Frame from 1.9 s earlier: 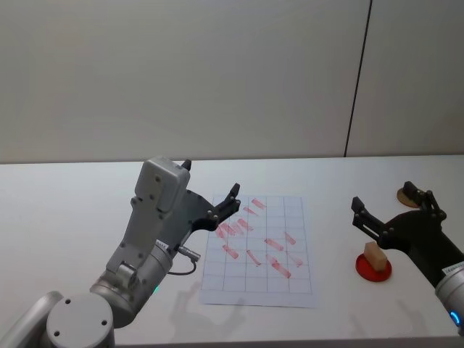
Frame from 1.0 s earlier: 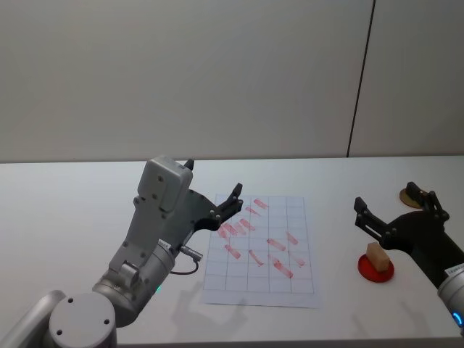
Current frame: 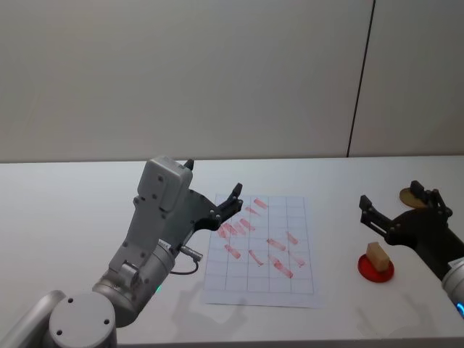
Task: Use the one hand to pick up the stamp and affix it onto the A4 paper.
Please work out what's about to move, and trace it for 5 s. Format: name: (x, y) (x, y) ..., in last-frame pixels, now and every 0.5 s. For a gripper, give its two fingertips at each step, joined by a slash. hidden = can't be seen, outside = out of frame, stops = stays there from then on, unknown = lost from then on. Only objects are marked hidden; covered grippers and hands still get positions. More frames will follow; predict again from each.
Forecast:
wooden stamp: (377, 257) (377, 257) (377, 257) (377, 257) (377, 257) (377, 257) (378, 256) (379, 256) (379, 246) (364, 223) (327, 219)
robot's right gripper: (361, 202)/(408, 187) (377, 206)/(422, 194) (385, 222)/(428, 213) (378, 242)/(420, 235) (368, 248)/(408, 241) (366, 252)/(391, 247) (372, 255)/(382, 253) (372, 257)/(381, 256) (374, 254)/(383, 252) (363, 219)/(372, 217) (321, 217)/(329, 213)

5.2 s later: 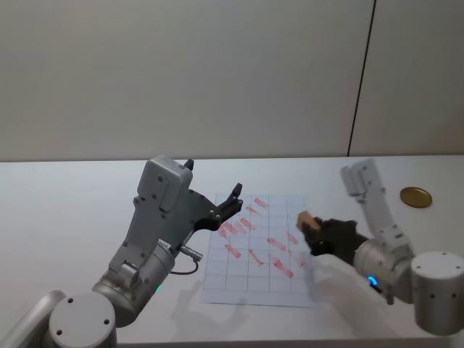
wooden stamp: (309, 225) (282, 248) (280, 262) (280, 269) (280, 273) (278, 253) (279, 229) (302, 203) (343, 210) (373, 230) (379, 244)
robot's right gripper: (302, 227)/(311, 223) (277, 251)/(285, 246) (276, 265)/(283, 261) (276, 276)/(283, 271) (275, 282)/(283, 278) (274, 278)/(281, 273) (272, 231)/(280, 227) (294, 203)/(302, 199) (339, 214)/(348, 210) (371, 233)/(380, 231) (374, 248)/(383, 246)

